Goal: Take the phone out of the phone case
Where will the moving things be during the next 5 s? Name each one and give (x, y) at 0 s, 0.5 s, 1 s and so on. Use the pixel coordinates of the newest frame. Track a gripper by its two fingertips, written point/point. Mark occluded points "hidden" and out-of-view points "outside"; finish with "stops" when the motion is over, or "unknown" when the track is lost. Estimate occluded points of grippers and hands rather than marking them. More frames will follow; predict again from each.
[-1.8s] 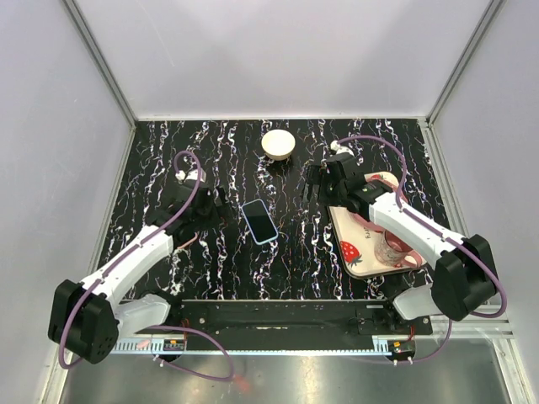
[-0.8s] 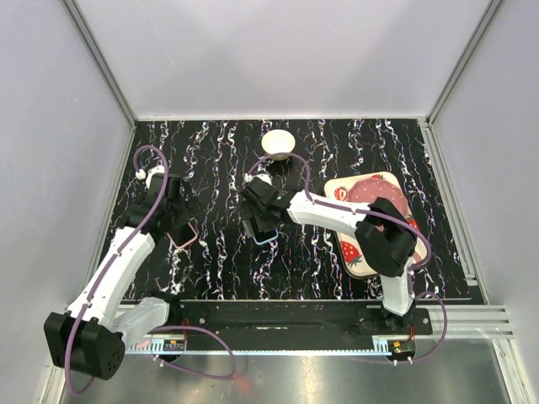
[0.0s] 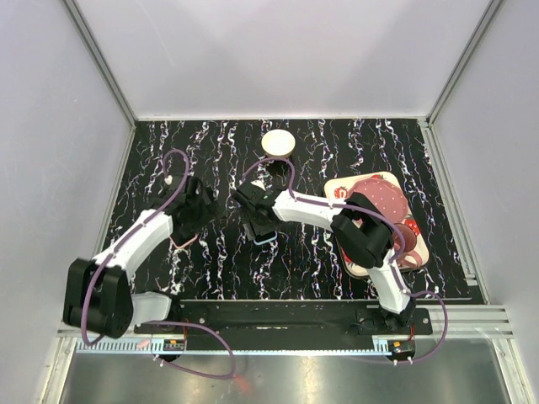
black phone: (259, 221) (261, 226) (258, 226) (256, 210) (254, 189) (253, 178) (251, 178) (248, 177) (239, 162) (230, 147) (225, 141)
light blue phone case: (259, 221) (261, 226) (258, 226) (256, 210) (254, 189) (253, 178) (251, 178) (248, 177) (239, 162) (230, 147) (225, 141)
robot's left gripper: (201, 230)/(224, 217) (225, 229)/(244, 215) (245, 225)/(258, 214) (254, 221)/(254, 221) (249, 188)/(250, 187) (250, 169)/(250, 168) (247, 169)/(247, 168) (245, 168)/(245, 168) (233, 151)/(232, 151) (225, 139)/(224, 138) (215, 130)/(214, 129)
robot's right gripper: (255, 237)/(275, 229) (255, 240)/(275, 235) (250, 242)/(270, 240) (250, 239)/(269, 240) (278, 190)/(295, 192) (277, 189)/(283, 197) (275, 188)/(276, 194) (265, 197)/(265, 197) (258, 177)/(258, 177) (255, 162)/(255, 162) (249, 149)/(249, 149)

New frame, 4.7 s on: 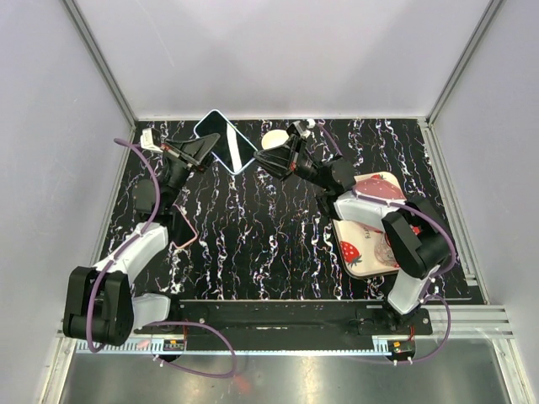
black phone: (226, 142) (225, 139) (225, 136) (225, 135) (232, 143) (238, 151) (243, 158) (247, 164) (257, 172) (276, 185) (287, 210)
light blue phone case: (226, 142) (225, 139) (225, 136) (225, 135) (232, 143) (238, 151) (243, 158) (247, 164) (257, 172) (277, 185) (288, 210)
robot's left gripper: (220, 134)/(219, 134) (212, 127)/(211, 127) (211, 126)/(210, 125) (219, 129)/(218, 128) (224, 134)/(223, 134) (234, 146)/(233, 146) (240, 154)/(240, 153) (257, 174)/(252, 167) (243, 191)/(249, 184) (237, 214)/(254, 201) (244, 223)/(262, 213)
robot's right gripper: (252, 156)/(252, 156) (248, 144)/(248, 144) (248, 140)/(248, 140) (254, 147)/(254, 147) (258, 154)/(257, 154) (254, 161)/(253, 164) (256, 171)/(255, 172) (256, 179)/(256, 179) (271, 176)/(271, 176) (283, 198)/(284, 197) (295, 218)/(295, 218)

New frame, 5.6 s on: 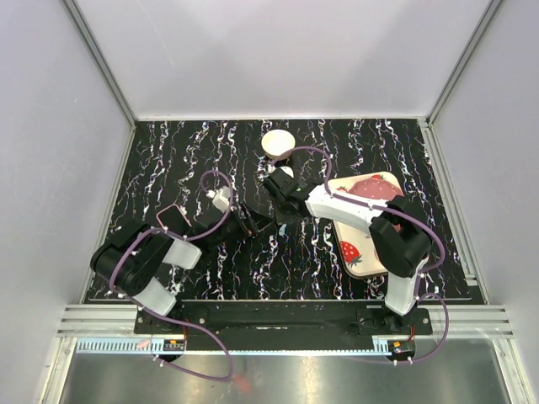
black phone: (280, 211) (279, 210) (280, 209) (280, 209) (278, 208) (277, 207) (277, 205) (278, 204) (277, 204) (273, 203) (264, 201)
light blue phone case: (281, 211) (280, 210) (282, 209) (281, 209) (279, 208) (279, 207) (280, 205) (280, 204) (280, 204) (278, 204) (286, 200)
robot's left gripper: (258, 224)/(272, 219) (269, 215)/(279, 212) (272, 214)/(284, 212) (268, 214)/(282, 212) (264, 214)/(277, 213) (270, 213)/(276, 213) (274, 210)/(278, 210) (269, 208)/(273, 208) (274, 208)/(274, 208) (270, 209)/(270, 209) (260, 206)/(260, 206)
robot's right gripper: (283, 221)/(283, 221) (284, 221)/(284, 221) (288, 220)/(289, 220) (286, 220)/(286, 220) (281, 220)/(281, 220) (280, 219)/(280, 219) (283, 216)/(283, 216) (279, 214)/(280, 214) (281, 214)/(281, 214) (279, 216)/(280, 216) (291, 211)/(292, 211)

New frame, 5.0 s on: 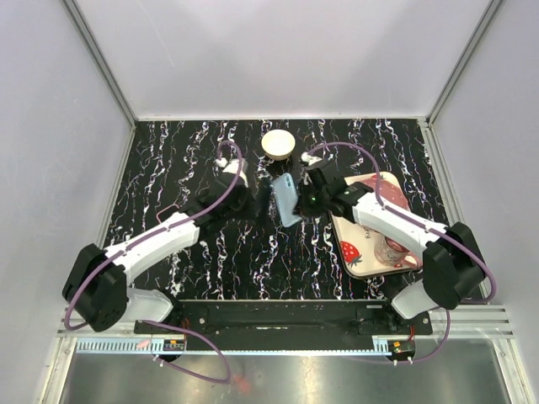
black phone: (263, 200) (234, 200) (234, 186) (238, 175) stops
light blue phone case: (287, 199) (307, 197) (322, 171) (335, 150) (338, 142) (337, 145) stops
phone in pink case: (179, 226) (179, 226) (179, 226) (179, 226) (179, 226) (179, 226) (179, 226) (179, 226) (179, 226) (183, 223) (202, 219)
robot's left gripper: (256, 206)/(256, 206) (230, 204)/(230, 204) (239, 175)/(239, 175) (237, 170)/(238, 170) (220, 182)/(236, 167) (169, 201)/(194, 186) (163, 240)/(188, 225) (172, 239)/(193, 224) (173, 238)/(195, 222) (181, 231)/(196, 219) (200, 229)/(217, 217)
robot's right gripper: (296, 212)/(296, 212) (317, 210)/(318, 210) (319, 176)/(320, 176) (342, 153)/(342, 153) (337, 150)/(339, 152) (339, 150)/(359, 162) (337, 173)/(357, 185) (335, 169)/(355, 181) (335, 169)/(355, 181) (335, 171)/(355, 182) (321, 183)/(339, 195)

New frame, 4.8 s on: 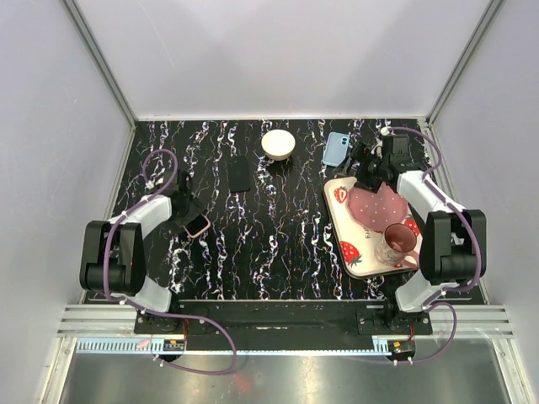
phone in pink case: (190, 217) (222, 222) (230, 223) (238, 223) (257, 209) (257, 200) (256, 201) (257, 199) (255, 194) (249, 181) (242, 169)
robot's left gripper: (187, 228)/(202, 215) (217, 232)/(234, 221) (230, 235)/(246, 223) (234, 236)/(249, 224) (236, 227)/(250, 209) (251, 215)/(255, 199) (255, 201)/(255, 191) (256, 190)/(256, 189) (253, 185)/(253, 184) (249, 174)/(249, 173) (241, 161)/(240, 159)
robot's right gripper: (334, 172)/(354, 184) (282, 212)/(297, 222) (253, 231)/(266, 240) (249, 230)/(252, 232) (266, 218)/(266, 218) (269, 207)/(269, 207) (269, 208)/(269, 208) (268, 207)/(269, 209) (269, 207)/(269, 208) (267, 194)/(267, 194) (260, 179)/(260, 179)

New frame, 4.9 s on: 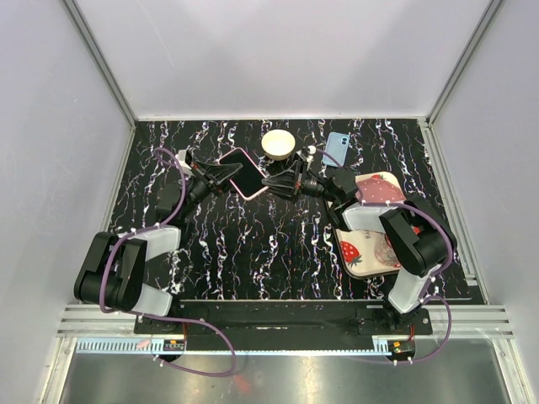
phone in pink case: (244, 173) (235, 154) (228, 139) (233, 152) (240, 166) (245, 178) (247, 182) (245, 175) (231, 157) (220, 138) (217, 128)
robot's left gripper: (243, 166)/(242, 164) (230, 136)/(229, 135) (225, 130)/(224, 129) (229, 135)/(228, 135) (237, 154)/(237, 154) (245, 179)/(244, 178) (245, 169)/(245, 168) (244, 173)/(244, 172) (227, 149)/(226, 148) (214, 129)/(213, 128) (210, 120)/(209, 120)
robot's right gripper: (261, 183)/(261, 183) (253, 155)/(253, 155) (254, 150)/(254, 150) (259, 154)/(259, 154) (264, 174)/(264, 174) (268, 198)/(268, 198) (269, 190)/(269, 190) (271, 191)/(271, 191) (256, 162)/(256, 162) (247, 138)/(247, 138) (245, 126)/(245, 126)

